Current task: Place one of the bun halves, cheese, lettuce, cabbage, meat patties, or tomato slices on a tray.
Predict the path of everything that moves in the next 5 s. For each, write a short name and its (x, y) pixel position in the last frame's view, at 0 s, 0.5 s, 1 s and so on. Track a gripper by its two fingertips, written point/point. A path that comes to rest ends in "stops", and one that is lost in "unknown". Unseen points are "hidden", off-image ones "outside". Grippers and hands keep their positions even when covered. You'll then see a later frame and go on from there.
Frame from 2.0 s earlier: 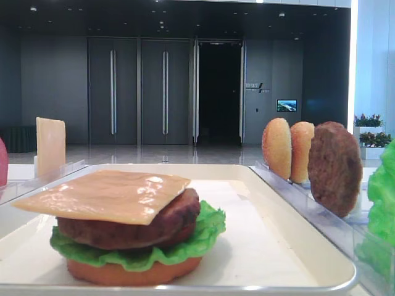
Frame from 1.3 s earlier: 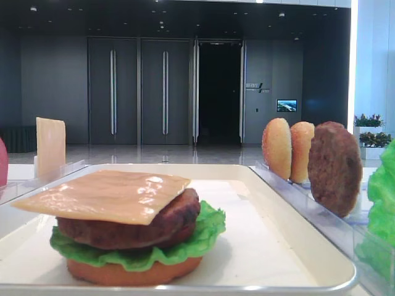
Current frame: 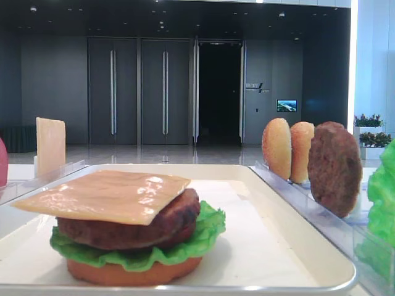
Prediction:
robot's right gripper: outside outside outside outside (387, 71)/outside (346, 77)/(380, 84) (272, 75)/(305, 85) (254, 98)/(287, 106) (255, 115)/(286, 122) (253, 126)/(285, 133) (266, 138)/(280, 140)

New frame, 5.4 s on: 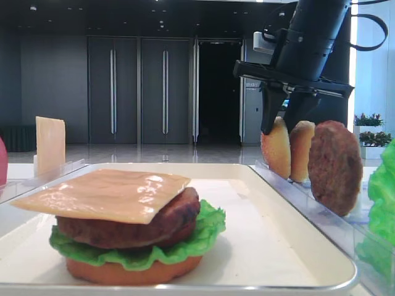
sesame top bun half: (276, 148) (264, 90) (255, 63) (217, 69) (136, 57) (104, 93) (80, 106) (85, 128) (89, 151) (103, 164) (121, 177)
robot's right gripper: (266, 136)/(280, 139) (254, 61)/(269, 65) (246, 30)/(264, 42) (210, 16)/(231, 42) (144, 4)/(162, 38) (112, 46)/(131, 82) (91, 45)/(109, 80) (98, 63)/(115, 97) (104, 98)/(120, 129) (120, 92)/(146, 140) (171, 107)/(202, 144)

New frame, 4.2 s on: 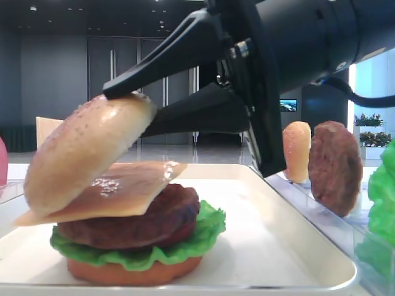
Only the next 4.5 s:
sesame top bun half: (89, 154) (109, 168) (121, 177) stops
robot's right gripper: (105, 98)/(121, 129) (134, 93)/(163, 140) (188, 98)/(220, 131) (318, 63)/(349, 85) outside outside stops

